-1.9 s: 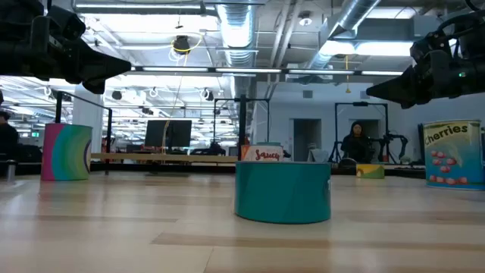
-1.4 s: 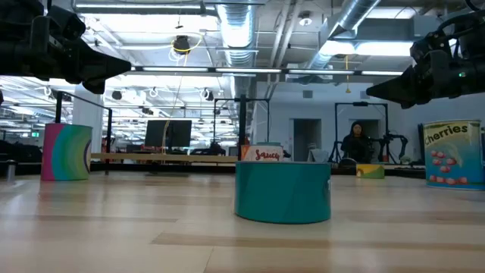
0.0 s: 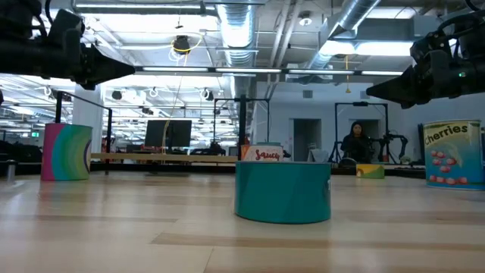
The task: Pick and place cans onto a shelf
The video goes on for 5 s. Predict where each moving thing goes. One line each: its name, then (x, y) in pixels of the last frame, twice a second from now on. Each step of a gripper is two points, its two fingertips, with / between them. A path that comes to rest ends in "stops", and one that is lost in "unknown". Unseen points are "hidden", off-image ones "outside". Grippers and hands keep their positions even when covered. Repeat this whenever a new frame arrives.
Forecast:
orange and white Saucy can: (262, 165) (262, 165) (262, 165) (262, 165) (262, 165) (263, 165) (258, 146) (208, 132) (148, 121) (136, 133) (134, 142)
robot's left gripper: (135, 71)/(135, 71) (135, 53)/(135, 53) (186, 42)/(186, 42) (248, 75)/(248, 75) (268, 131)/(268, 132) (268, 151)/(267, 156) (264, 147)/(264, 147) (174, 68)/(174, 68) (147, 107)/(147, 107) (145, 127)/(145, 127) (144, 138)/(144, 138)

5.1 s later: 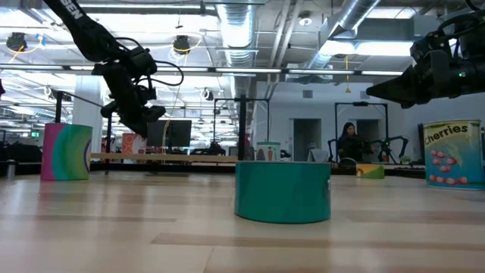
robot's left gripper: (144, 138)/(144, 138) (143, 137)/(146, 138) (142, 114)/(148, 115) (169, 50)/(169, 50) (161, 39)/(161, 39) stops
robot's right gripper: (367, 94)/(366, 94) (367, 94)/(366, 94) (367, 94)/(366, 94) (367, 94)/(366, 94) (367, 94)/(366, 94) (366, 82)/(365, 83) (359, 71)/(359, 71) (326, 99)/(327, 99) (290, 121)/(292, 122) (274, 134)/(276, 132) (267, 139)/(269, 133)

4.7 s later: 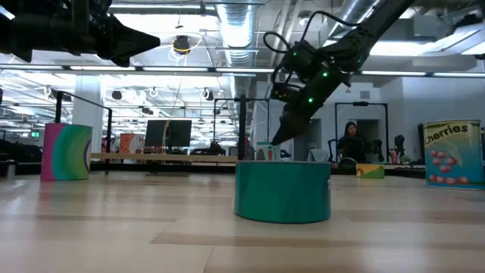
tall white and green can: (268, 158) (269, 158) (270, 158) (277, 150) (285, 140) (280, 65) (235, 73) (180, 104) (175, 133) stops
robot's left gripper: (160, 42)/(160, 42) (160, 42)/(160, 42) (160, 42)/(160, 42) (160, 42)/(160, 42) (160, 43)/(160, 43) (160, 43)/(160, 43) (159, 55)/(159, 55) (139, 56)/(139, 56) stops
robot's right gripper: (272, 142)/(274, 137) (268, 140)/(270, 134) (273, 145)/(274, 140) (274, 144)/(274, 142) (277, 128)/(277, 128) (287, 43)/(287, 44) outside (179, 81)/(179, 82) (172, 111)/(173, 111) (174, 113)/(177, 114) (189, 69)/(190, 70)

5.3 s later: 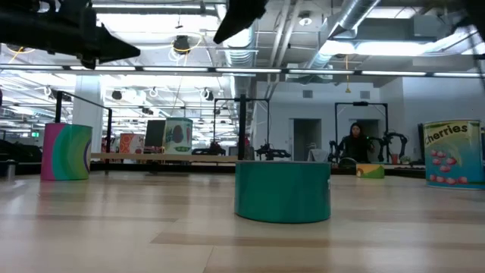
tall white and green can: (178, 136) (178, 136) (178, 136) (178, 136) (178, 136) (177, 136) (166, 136) (158, 136) stops
robot's left gripper: (140, 53)/(140, 53) (158, 65)/(158, 65) (178, 79)/(178, 79) (179, 109)/(177, 113) (182, 117)/(180, 119) (181, 125)/(181, 126) (169, 118)/(169, 118) (165, 124)/(165, 124) (167, 125)/(167, 125) (168, 130)/(168, 130) (166, 128)/(169, 129)
robot's right gripper: (218, 43)/(218, 43) (255, 73)/(255, 73) (297, 71)/(297, 71) (300, 66)/(300, 67) stops

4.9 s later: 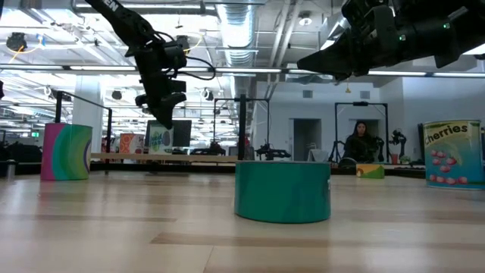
short yellow and green can: (371, 171) (371, 171) (371, 171) (371, 171) (369, 171) (366, 171) (316, 160) (267, 149) (228, 150) (206, 152) (204, 153)
robot's left gripper: (167, 130)/(169, 130) (167, 103)/(170, 103) (190, 69)/(190, 69) (190, 53)/(190, 52) stops
robot's right gripper: (300, 65)/(300, 65) (300, 65)/(299, 65) (332, 108)/(332, 108) (362, 142)/(366, 141) (356, 160)/(368, 159) (356, 167)/(361, 166) (336, 148)/(336, 148) (271, 133)/(272, 133) (211, 151)/(211, 151) (201, 143)/(201, 143) (199, 142)/(199, 141)

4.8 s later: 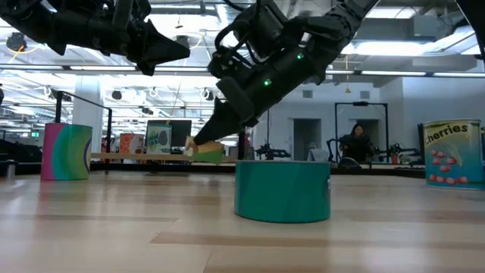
short yellow and green can: (205, 151) (202, 155) (200, 160) (197, 164) (213, 171) (211, 174) (211, 174) (211, 174) (211, 174) (208, 168) (201, 152)
robot's left gripper: (190, 53)/(190, 53) (190, 53)/(190, 53) (190, 53)/(190, 53) (190, 53)/(190, 53) (190, 55)/(190, 55) (187, 52)/(187, 52) (196, 50)/(196, 50) (211, 101)/(209, 100) (216, 142)/(212, 143) (214, 166)/(210, 169) (210, 162)/(210, 162)
robot's right gripper: (199, 142)/(200, 142) (200, 144)/(200, 144) (200, 144)/(201, 144) (199, 144)/(202, 144) (213, 121)/(214, 121) (270, 85)/(270, 85) (323, 41)/(323, 41) (356, 23)/(356, 23) stops

